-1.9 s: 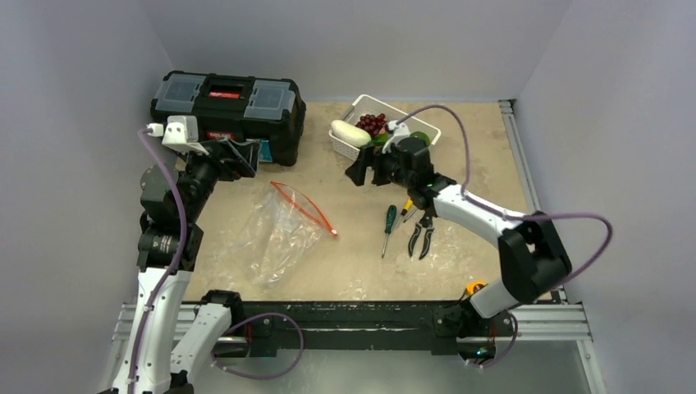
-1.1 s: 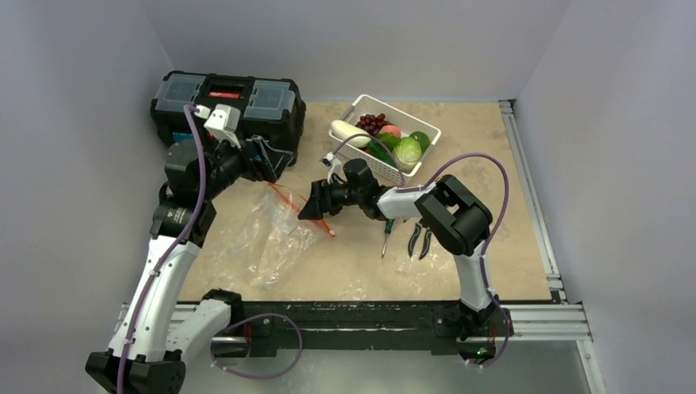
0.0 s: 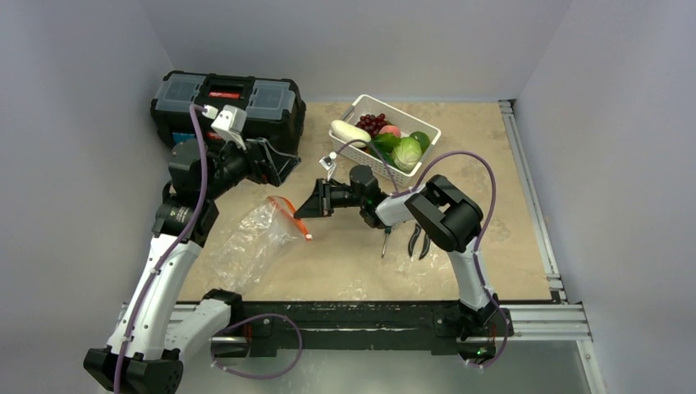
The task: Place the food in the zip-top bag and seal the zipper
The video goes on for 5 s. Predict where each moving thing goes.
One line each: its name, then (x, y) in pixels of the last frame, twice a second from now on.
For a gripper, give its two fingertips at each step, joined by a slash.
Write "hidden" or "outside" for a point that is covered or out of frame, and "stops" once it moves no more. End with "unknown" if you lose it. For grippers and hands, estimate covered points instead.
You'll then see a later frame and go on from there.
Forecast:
clear zip-top bag with orange zipper: (257, 242) (261, 233) (299, 188) (337, 145) (324, 158) (311, 169) (305, 171) (302, 170) (287, 173) (247, 184) (235, 195)
robot's left gripper: (273, 148)/(299, 157) (270, 147)/(296, 155) (249, 144)/(278, 150) (263, 147)/(287, 149) (284, 162)/(298, 160) (282, 163)/(297, 160) (287, 165)/(295, 164) (290, 167)/(296, 167) (287, 166)/(287, 166) (223, 184)/(225, 184) (282, 186)/(283, 186)
robot's right gripper: (294, 216)/(295, 216) (296, 211)/(296, 211) (321, 170)/(322, 169) (321, 165)/(322, 165) (316, 181)/(317, 181) (304, 187)/(305, 187) (298, 186)/(299, 185) (291, 188)/(293, 187) (288, 196)/(311, 181) (318, 157)/(355, 146) (336, 158)/(371, 150)

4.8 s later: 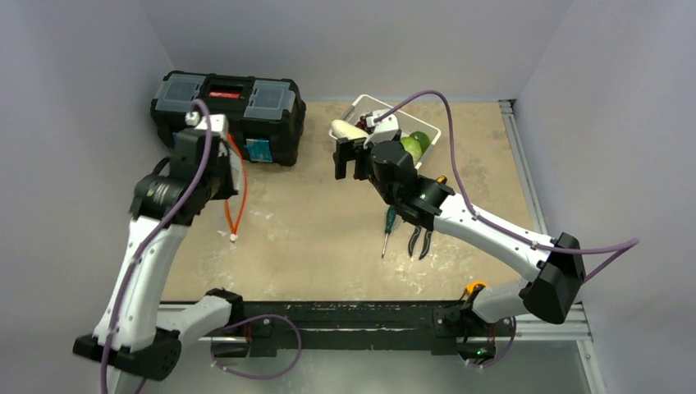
clear zip-top bag with orange zipper: (225, 190) (247, 199) (267, 207) (273, 208) stops
robot's left gripper: (228, 184)/(229, 184) (294, 183)/(295, 183) (301, 192)/(302, 192) (310, 193)/(311, 193) stops
robot's right gripper: (334, 154)/(370, 146) (348, 155)/(377, 148) (360, 151)/(377, 144) (365, 150)/(378, 143) (366, 148)/(377, 143) (370, 138)/(384, 133) (368, 140)/(381, 135) (366, 142)/(378, 138) (371, 144)/(379, 141) (377, 129)/(386, 126) (367, 113)/(377, 111)

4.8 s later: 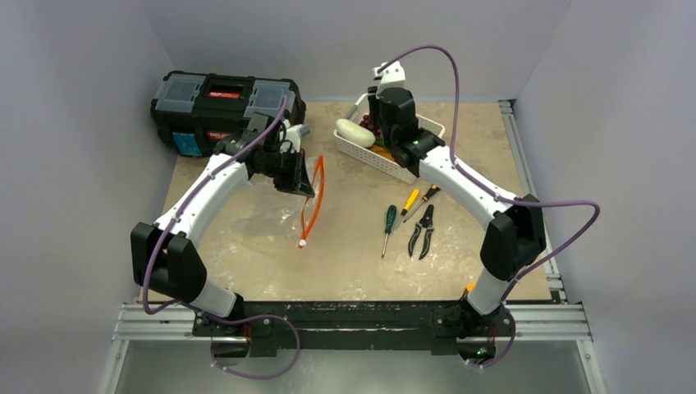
clear zip-top bag with orange zipper: (274, 209) (275, 209) (278, 208) (280, 207) (288, 203) (294, 199) (295, 200) (291, 202) (290, 204) (294, 208) (297, 211)
green cucumber: hidden (354, 159) (341, 178) (333, 173) (313, 194) (304, 207) (298, 211) (286, 223) (285, 223) (296, 227) (306, 230)
robot's left gripper: (313, 194)/(314, 194) (313, 194)/(314, 194) (311, 190)/(312, 190) (311, 190)/(311, 190) (310, 185)/(311, 185) (311, 184)/(311, 184) (312, 185)/(312, 185) (311, 186)/(312, 186) (310, 185)/(310, 185) (307, 192)/(307, 192) (297, 197)/(298, 196)
robot's right gripper: (377, 104)/(387, 102) (354, 132)/(361, 132) (357, 152)/(358, 156) (349, 145)/(350, 150) (324, 164)/(326, 168) (310, 173)/(314, 176) (302, 171)/(314, 175) (306, 175)/(324, 177) (316, 179)/(337, 175) (316, 216)/(317, 215) (302, 213)/(303, 212)

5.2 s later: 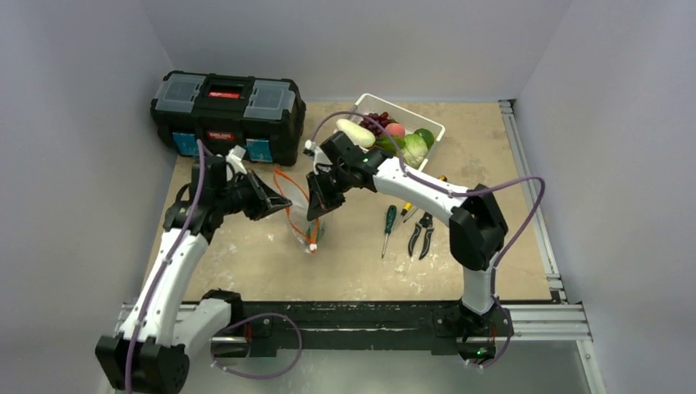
clear zip-top bag with orange zipper: (299, 213) (294, 217) (291, 216) (289, 210) (286, 205) (285, 206) (279, 215) (277, 212) (275, 207) (260, 208) (257, 212)
green cucumber: (311, 232) (296, 238) (294, 239) (302, 237) (303, 237) (311, 234) (298, 240) (303, 232) (305, 223) (277, 226) (270, 232)
robot's left gripper: (289, 202)/(290, 201) (277, 187)/(277, 186) (279, 183)/(280, 183) (279, 193)/(280, 192) (280, 194)/(280, 193) (275, 197)/(275, 196) (272, 209)/(273, 208) (261, 208)/(262, 207) (257, 212)/(257, 211) (268, 226)/(268, 225) (263, 222)/(264, 221)
robot's right gripper: (309, 218)/(310, 218) (290, 204)/(291, 204) (298, 210)/(305, 208) (314, 200)/(335, 185) (298, 250)/(320, 226) (309, 229)/(311, 228) (280, 216)/(282, 213) (292, 215)/(294, 213) (302, 209)/(304, 207) (297, 210)/(298, 209) (291, 208)/(293, 207)

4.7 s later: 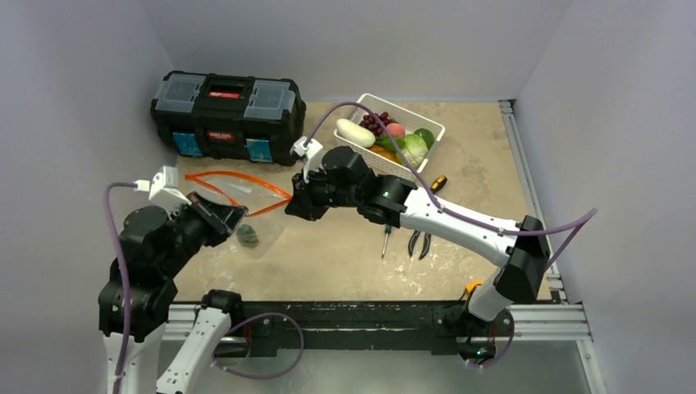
clear zip-top bag with orange zipper: (245, 212) (268, 212) (261, 203) (275, 209) (274, 212) (271, 213) (271, 213) (276, 215) (292, 214) (306, 207) (311, 205)
green cucumber: (247, 235) (291, 230) (260, 222) (279, 236) (273, 243) (264, 247) (265, 246) (271, 246) (290, 247) (307, 243) (313, 241)
white radish with green leaves: (362, 135) (362, 135) (362, 135) (362, 135) (362, 135) (362, 135) (363, 120) (354, 109) (331, 141) (316, 160) (312, 176)
robot's left gripper: (246, 207)/(246, 207) (260, 220)/(261, 220) (255, 203)/(256, 203) (279, 191)/(280, 191) (290, 196)/(290, 195) (290, 205)/(290, 205) (290, 205)/(291, 205) (295, 204)/(295, 204) (301, 203)/(301, 203) stops
robot's right gripper: (290, 207)/(291, 205) (290, 221)/(299, 212) (299, 200)/(323, 177) (339, 137)/(369, 126) (342, 128)/(364, 114) (343, 137)/(358, 125) (348, 132)/(360, 122) (348, 92)/(363, 86) (312, 142)/(316, 137) (313, 138)/(318, 137) (295, 163)/(308, 160)

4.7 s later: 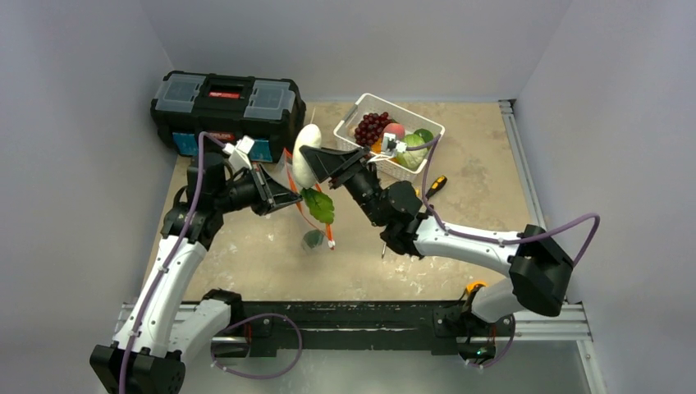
clear zip-top bag with orange zipper: (310, 205) (312, 206) (311, 209) (311, 210) (310, 213) (306, 218) (301, 220) (298, 223) (289, 210) (273, 196) (269, 204)
green cucumber: (312, 241) (315, 241) (311, 245) (310, 246) (311, 249) (310, 254) (308, 255) (307, 257) (302, 241) (294, 224) (277, 237)
white radish with green leaves: (310, 167) (314, 185) (316, 196) (314, 201) (307, 213) (299, 228) (294, 236) (291, 240) (286, 229) (280, 215) (257, 222)
robot's left gripper: (301, 197)/(301, 197) (303, 201)/(303, 201) (303, 201)/(303, 200) (303, 201)/(303, 201) (303, 203)/(303, 202) (299, 202)/(299, 202) (295, 211)/(295, 211) (289, 211)/(289, 210) (278, 180)/(278, 179) (263, 182)/(264, 182) (272, 185)/(273, 184)
robot's right gripper: (304, 147)/(313, 146) (301, 168)/(314, 164) (305, 184)/(320, 179) (297, 193)/(320, 183) (304, 188)/(327, 178) (325, 170)/(351, 161) (309, 181)/(337, 165) (319, 180)/(349, 166) (348, 152)/(380, 147) (377, 128)/(409, 128) (397, 148)/(427, 146)

